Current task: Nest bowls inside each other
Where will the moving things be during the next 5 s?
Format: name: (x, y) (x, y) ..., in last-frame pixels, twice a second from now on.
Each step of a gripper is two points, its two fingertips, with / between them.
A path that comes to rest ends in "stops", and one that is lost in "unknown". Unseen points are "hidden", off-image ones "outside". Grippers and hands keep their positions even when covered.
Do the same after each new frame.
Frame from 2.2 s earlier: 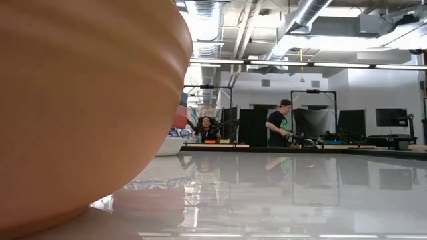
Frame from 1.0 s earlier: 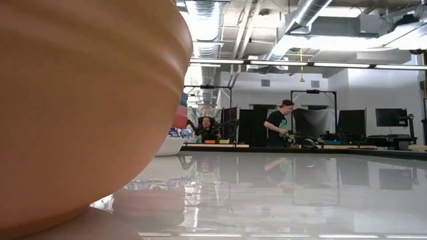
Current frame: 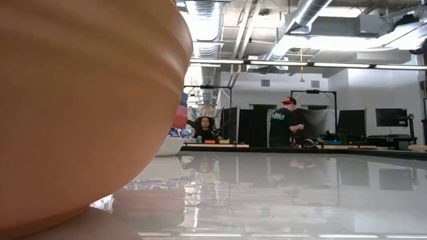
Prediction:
cream bowl: hidden hidden (202, 43) (189, 17) (172, 45) (168, 59) (164, 72) (161, 83) (160, 84) stops
robot's right gripper: outside (298, 134)/(298, 134) (224, 63)/(224, 63) (212, 36)/(212, 36) (191, 60)/(191, 60) (176, 73)/(176, 73) (176, 80)/(176, 80) (180, 94)/(180, 94) (178, 93)/(179, 94) (174, 90)/(176, 92) (174, 90)/(176, 92)

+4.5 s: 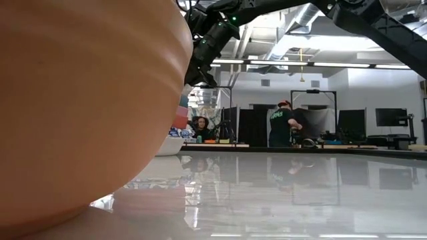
orange bowl: (70, 103) (70, 103) (70, 103) (70, 103) (70, 103) (70, 103) (70, 103) (70, 103) (73, 102) (89, 83) (108, 60)
cream bowl: (159, 85) (159, 86) (155, 93) (154, 95) (154, 95) (154, 95) (154, 95) (154, 95) hidden hidden hidden
robot's right gripper: (174, 90)/(176, 92) (174, 90)/(176, 92) (171, 87)/(177, 93) (174, 90)/(180, 92) (159, 66)/(161, 69) (159, 31)/(162, 47) (119, 40)/(130, 70) (96, 58)/(114, 88) (85, 98)/(107, 123) (109, 115)/(110, 116) (128, 59)/(128, 59)

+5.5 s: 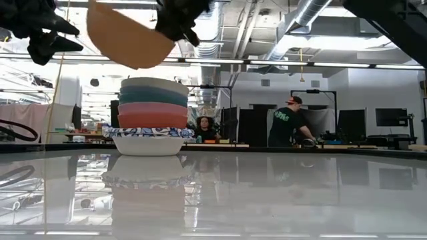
orange bowl: (127, 36) (139, 49) (150, 61) (159, 75) (155, 89) stops
robot's left gripper: (82, 47)/(78, 33) (82, 47)/(79, 33) (83, 47)/(80, 34) (83, 47)/(80, 34) (82, 47)/(80, 34) (87, 30)/(83, 16) outside outside (90, 11)/outside (92, 22)/(87, 8) (98, 44)/(93, 32)
robot's right gripper: (148, 45)/(149, 46) (172, 64)/(172, 65) (178, 75)/(178, 75) (175, 81)/(178, 82) (169, 77)/(178, 84) (169, 26)/(174, 35) outside outside outside outside/(328, 9) (343, 18)/(333, 31)

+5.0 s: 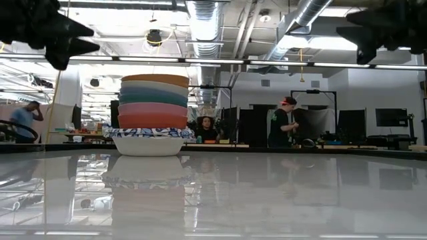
robot's left gripper: (98, 44)/(93, 32) (98, 66)/(93, 56) (98, 70)/(91, 61) stops
robot's right gripper: (343, 18)/(333, 31) (341, 43)/(332, 55) (340, 52)/(332, 64) (341, 58)/(333, 71) stops

